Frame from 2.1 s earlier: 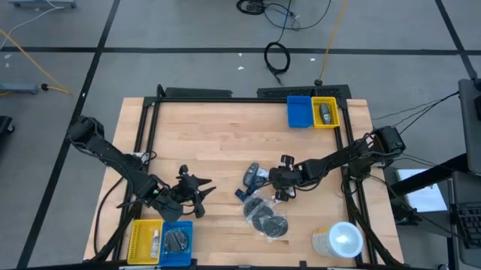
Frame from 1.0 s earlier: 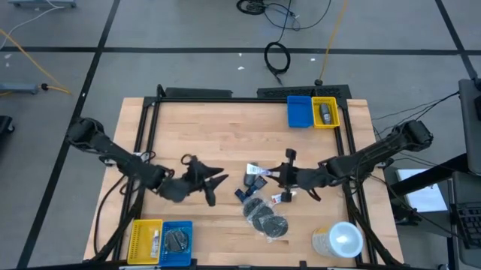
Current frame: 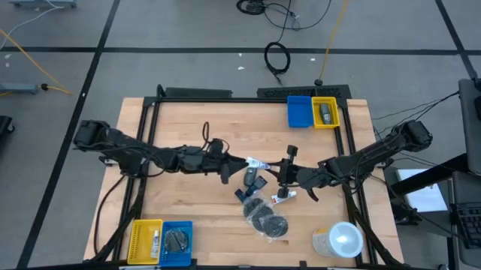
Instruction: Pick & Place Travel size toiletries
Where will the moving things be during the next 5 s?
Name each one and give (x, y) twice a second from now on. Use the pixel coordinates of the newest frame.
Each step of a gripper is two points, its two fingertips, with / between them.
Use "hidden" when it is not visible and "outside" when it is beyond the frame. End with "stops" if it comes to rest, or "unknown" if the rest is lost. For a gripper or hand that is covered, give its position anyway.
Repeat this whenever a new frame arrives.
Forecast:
white and lilac tube: (258, 164) (258, 164) (258, 164) (255, 165) (244, 173) (211, 205) (180, 227) (155, 238) (145, 236) (149, 235) (150, 234)
robot's left gripper: (247, 161)/(248, 164) (248, 160)/(250, 162) (249, 162)/(249, 162) (248, 164)/(248, 164) (241, 173)/(241, 173) (211, 203)/(211, 203) (179, 225)/(179, 225) (151, 231)/(151, 231) (143, 231)/(143, 231) (140, 232)/(142, 233) (165, 215)/(167, 218)

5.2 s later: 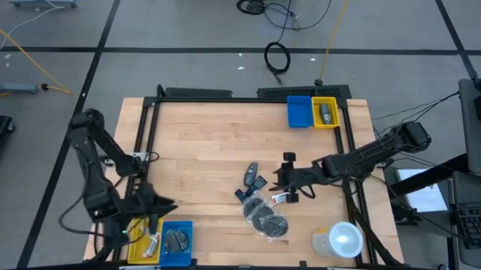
white and red toothpaste tube: (283, 197) (283, 197) (283, 197) (283, 197) (284, 197) (284, 197) (280, 191) (271, 175) (266, 161) (266, 157) (253, 163)
robot's left gripper: (178, 201)/(179, 205) (204, 179)/(207, 183) (229, 178)/(231, 183) (232, 176)/(234, 181) (232, 176)/(234, 181) (232, 176)/(234, 181) (232, 176)/(234, 181) (243, 173)/(246, 178) (249, 156)/(252, 159) (254, 153)/(256, 156) (255, 154)/(255, 154)
robot's right gripper: (274, 182)/(273, 174) (293, 191)/(292, 184) (296, 194)/(295, 187) (295, 196)/(293, 189) (293, 196)/(291, 190) (292, 195)/(292, 192) (290, 193)/(290, 191) (278, 176)/(278, 173) (273, 160)/(274, 158) (271, 157)/(272, 154) (271, 157)/(272, 154)

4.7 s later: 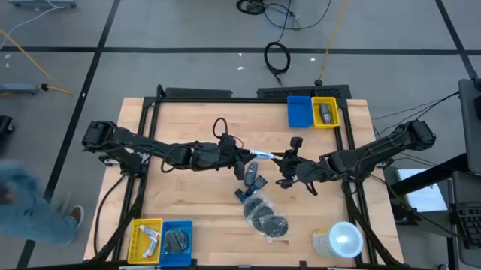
white and red toothpaste tube: (265, 155) (244, 169) (223, 182) (195, 207) (163, 239) (153, 244) (147, 243) (141, 242) stops
robot's left gripper: (255, 153)/(256, 155) (254, 156)/(254, 156) (229, 172)/(229, 172) (190, 211)/(190, 211) (163, 237)/(163, 237) (139, 241)/(139, 241) (139, 235)/(141, 235) (146, 225)/(152, 227) (198, 189)/(200, 196) (226, 186)/(227, 194) (236, 191)/(235, 198)
robot's right gripper: (271, 156)/(272, 154) (271, 158)/(272, 153) (272, 159)/(274, 154) (273, 160)/(274, 155) (272, 160)/(273, 155) (272, 162)/(273, 158) (272, 162)/(273, 158) (271, 166)/(272, 161) stops

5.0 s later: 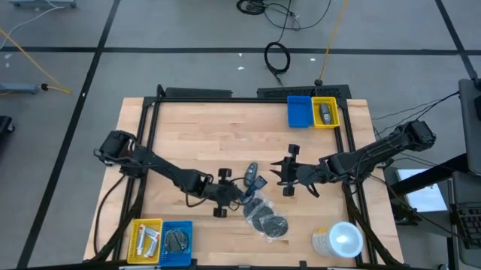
dark blue tube: (243, 197) (243, 197) (243, 197) (245, 196) (245, 196) (244, 195) (243, 194) (242, 190) (242, 184) stops
robot's left gripper: (236, 191)/(235, 198) (237, 188)/(236, 195) (239, 190)/(237, 196) (242, 193)/(240, 200) (240, 195)/(238, 202) (240, 194)/(238, 202) (237, 194)/(237, 199) (232, 181)/(232, 187) (232, 175)/(233, 182) (234, 178)/(235, 184) (237, 180)/(238, 186)
robot's right gripper: (270, 169)/(271, 164) (270, 169)/(271, 164) (270, 169)/(271, 164) (270, 169)/(271, 165) (270, 169)/(271, 165) (270, 169)/(271, 165) (270, 169)/(271, 165) (270, 169)/(271, 165) (265, 172)/(265, 167) (260, 174)/(260, 169) (259, 180)/(259, 173)

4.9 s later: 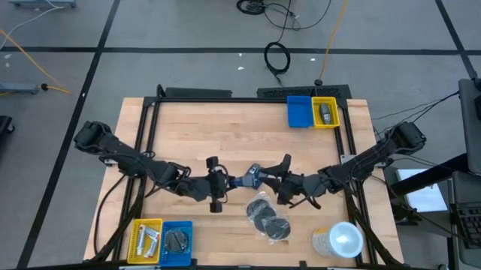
dark blue tube: (243, 181) (244, 179) (246, 178) (250, 168) (273, 138) (293, 113) (299, 114) stops
robot's left gripper: (236, 179)/(237, 185) (239, 177)/(239, 183) (240, 175)/(240, 183) (230, 159)/(234, 172) (229, 162)/(233, 176) (230, 162)/(235, 175) (230, 162)/(236, 174) (230, 162)/(236, 174) (240, 166)/(246, 178) (241, 172)/(249, 180) (242, 172)/(250, 179)
robot's right gripper: (259, 178)/(260, 171) (259, 180)/(259, 174) (259, 177)/(259, 177) (263, 168)/(263, 168) (282, 132)/(282, 132) (299, 116)/(299, 116) (303, 115)/(303, 115) (298, 116)/(302, 112) (280, 134)/(282, 130) (276, 153)/(278, 148) (277, 153)/(279, 149)

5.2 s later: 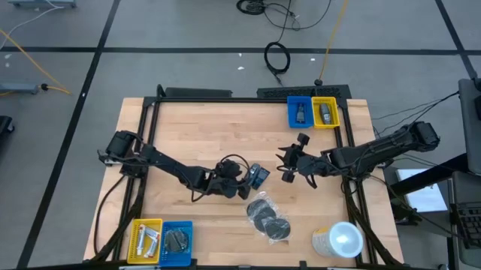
robot's left gripper: (243, 172)/(252, 179) (248, 175)/(257, 183) (247, 173)/(256, 181) (247, 171)/(256, 179) (248, 171)/(255, 179) (246, 171)/(252, 178) (249, 168)/(254, 176) (258, 173)/(262, 181) stops
robot's right gripper: (276, 153)/(278, 148) (276, 153)/(278, 149) (276, 153)/(278, 149) (276, 153)/(278, 149) (276, 154)/(278, 149) (276, 154)/(278, 149) (275, 166)/(275, 161) (275, 172)/(275, 166) (268, 181)/(267, 172) (262, 180)/(261, 171) (263, 177)/(263, 170)

